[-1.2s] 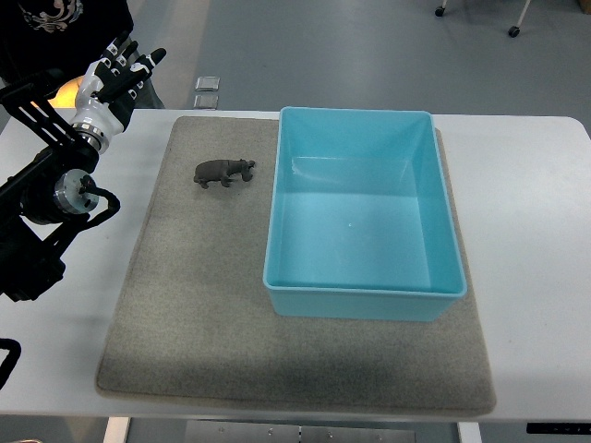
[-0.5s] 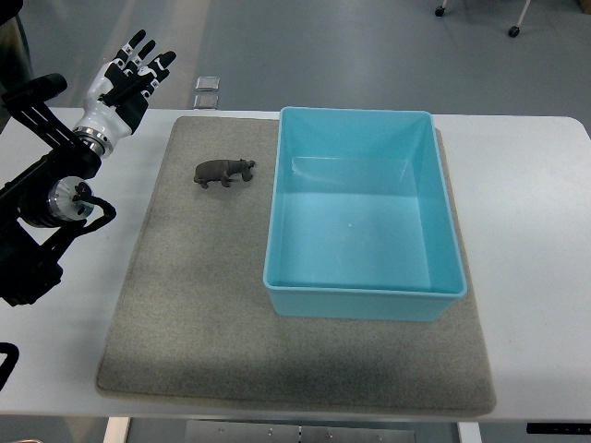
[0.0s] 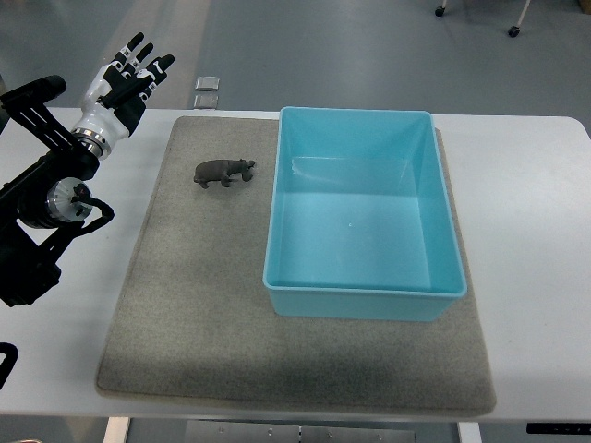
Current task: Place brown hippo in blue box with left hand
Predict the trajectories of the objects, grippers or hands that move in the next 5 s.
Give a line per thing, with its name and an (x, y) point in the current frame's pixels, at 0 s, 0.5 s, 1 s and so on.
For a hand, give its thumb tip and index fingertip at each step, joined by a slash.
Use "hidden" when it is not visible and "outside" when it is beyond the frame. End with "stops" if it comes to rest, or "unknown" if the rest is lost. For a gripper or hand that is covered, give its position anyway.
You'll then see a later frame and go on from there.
black and white robot hand: (172, 57)/(141, 34) (182, 71)/(155, 45) (192, 84)/(167, 53) (204, 100)/(181, 51) (219, 142)/(218, 75) (213, 176)/(230, 108) (218, 185)/(237, 121) (218, 186)/(237, 130) (223, 183)/(239, 140) (221, 179)/(234, 147) (222, 177)/(233, 157)

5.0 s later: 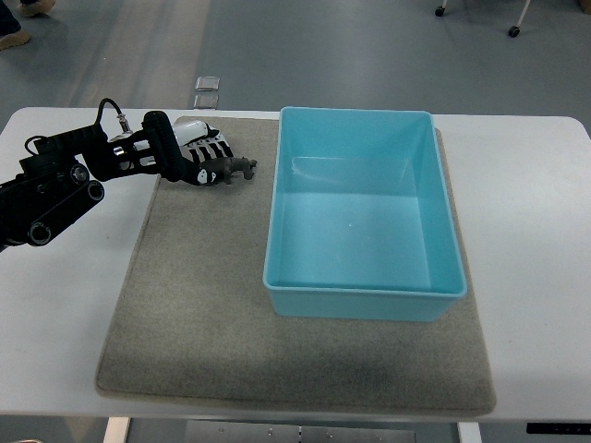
brown toy hippo: (226, 169) (250, 141) (274, 113) (308, 114) (363, 201) (357, 223) (361, 223) stops
black and white robot hand: (222, 177)/(233, 158) (243, 150)/(258, 129) (265, 122)/(283, 99) (297, 122)/(318, 100) (351, 207)/(375, 191) (347, 228)/(368, 215) (346, 234)/(384, 195) (337, 174)/(359, 114) (322, 78)/(304, 8) (243, 31)/(207, 0) (173, 24)/(141, 11)

